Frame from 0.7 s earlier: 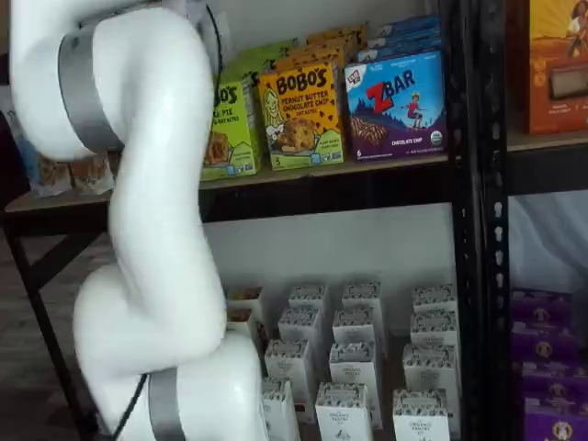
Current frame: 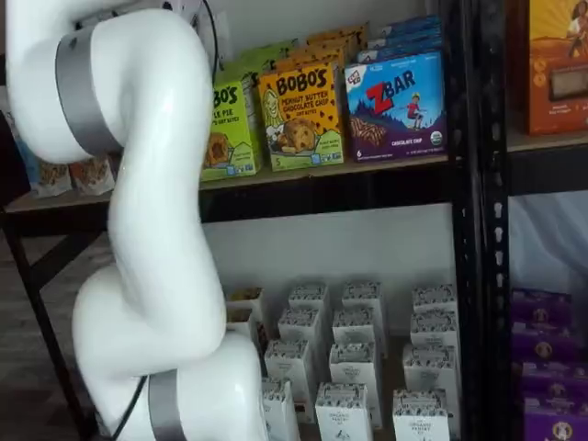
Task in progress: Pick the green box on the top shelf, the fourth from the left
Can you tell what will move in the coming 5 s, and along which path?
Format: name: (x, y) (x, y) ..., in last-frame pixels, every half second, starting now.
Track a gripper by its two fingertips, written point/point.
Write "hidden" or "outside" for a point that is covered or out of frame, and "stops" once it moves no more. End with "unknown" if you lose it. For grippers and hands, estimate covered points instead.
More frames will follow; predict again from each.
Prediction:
robot gripper: (176, 61)/(186, 61) (182, 65)/(191, 64) (188, 69)/(197, 68) (194, 73)/(203, 71) (201, 78)/(210, 75) (204, 82)/(212, 79) (205, 86)/(213, 83) (206, 90)/(213, 86) (206, 94)/(213, 90) stops

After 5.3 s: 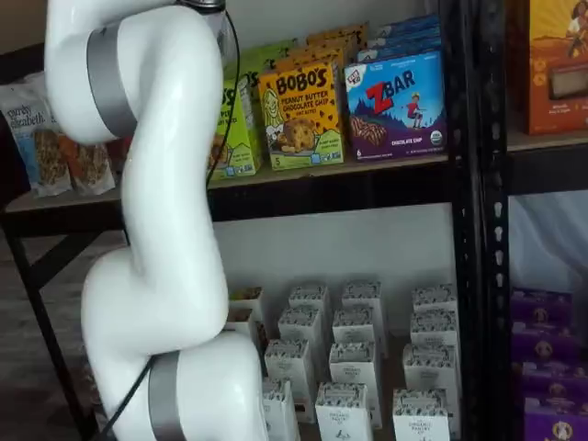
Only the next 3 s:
green Bobo's apple pie box: (222, 130) (220, 128) (218, 128) (213, 126) (208, 121) (209, 125) (210, 130)
robot gripper: (206, 96)/(211, 94) (205, 96)/(210, 93) (203, 96)/(209, 93) (198, 92)/(203, 89) (191, 85)/(196, 83) (189, 87)/(194, 85) (188, 90)/(194, 88)

